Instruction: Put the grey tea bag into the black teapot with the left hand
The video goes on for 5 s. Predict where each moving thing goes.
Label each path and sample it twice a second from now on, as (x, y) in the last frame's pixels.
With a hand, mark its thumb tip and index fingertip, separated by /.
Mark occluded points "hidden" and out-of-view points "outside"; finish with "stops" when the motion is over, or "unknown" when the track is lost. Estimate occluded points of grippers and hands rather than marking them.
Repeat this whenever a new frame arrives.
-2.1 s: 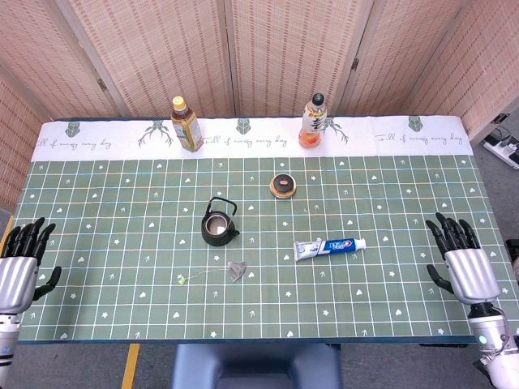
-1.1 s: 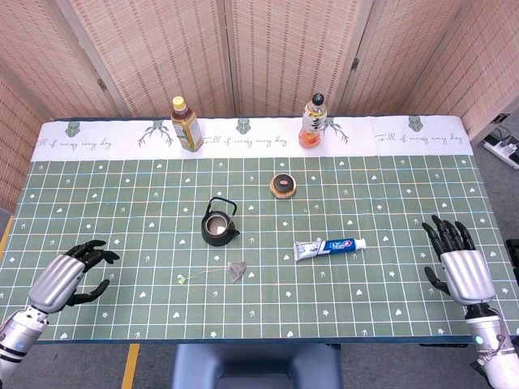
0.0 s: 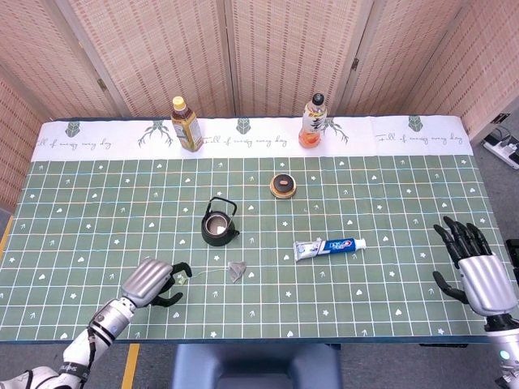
grey tea bag: (236, 271) (236, 271) (236, 271) (236, 271) (236, 271) (236, 271) (216, 265) (161, 233) (184, 227) (189, 208) (222, 232)
left robot hand: (181, 294)/(191, 276) (186, 290)/(193, 275) (183, 286)/(188, 274) (181, 284)/(183, 276) (180, 284)/(179, 280) (178, 283)/(175, 281) (165, 258)/(160, 256) (153, 229)/(148, 228) (167, 212)/(163, 210) (186, 201)/(181, 199) (198, 202)/(193, 200)
right robot hand: (435, 273)/(435, 226) (439, 273)/(441, 226) (441, 272)/(443, 225) (441, 270)/(443, 223) (441, 270)/(443, 223) (439, 271)/(440, 224) (439, 271)/(440, 224) (439, 272)/(441, 225) (446, 268)/(451, 220) (455, 260)/(463, 212) (459, 257)/(469, 209)

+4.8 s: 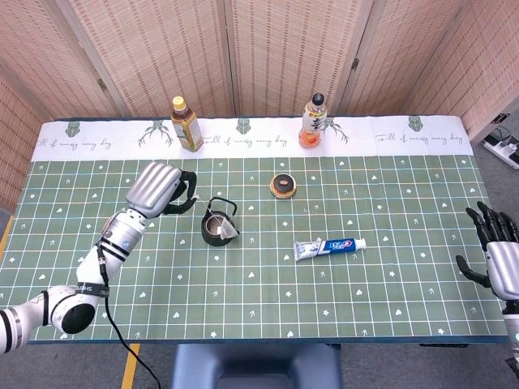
grey tea bag: (227, 230) (214, 234) (221, 228) (234, 223) (220, 225) stops
left robot hand: (195, 199)/(190, 197) (203, 206)/(198, 204) (209, 208)/(205, 205) (205, 206)/(201, 204) (199, 204)/(195, 202) (200, 209)/(195, 207) (205, 246)/(200, 243) (215, 271)/(206, 254) (204, 271)/(211, 229) (191, 270)/(208, 221) (195, 259)/(216, 215)
right robot hand: (458, 257)/(468, 209) (461, 257)/(471, 209) (463, 257)/(474, 208) (462, 257)/(472, 209) (461, 255)/(472, 207) (461, 254)/(471, 207) (451, 259)/(457, 212) (453, 259)/(458, 212) (451, 259)/(457, 212) (449, 259)/(455, 212) (453, 258)/(460, 211)

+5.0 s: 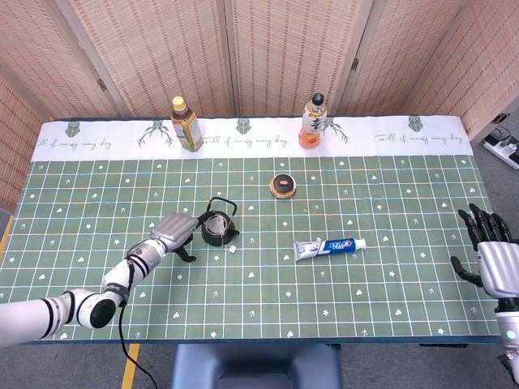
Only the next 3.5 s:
left robot hand: (195, 259)/(216, 215) (197, 265)/(219, 221) (196, 266)/(219, 224) (198, 270)/(220, 229) (198, 266)/(219, 224) (151, 242)/(158, 190) (97, 263)/(89, 210) (65, 283)/(49, 231)
right robot hand: (453, 258)/(460, 211) (453, 259)/(460, 212) (455, 259)/(463, 211) (455, 259)/(463, 211) (456, 259)/(465, 211) (453, 262)/(459, 215) (447, 268)/(451, 220) (444, 271)/(447, 224)

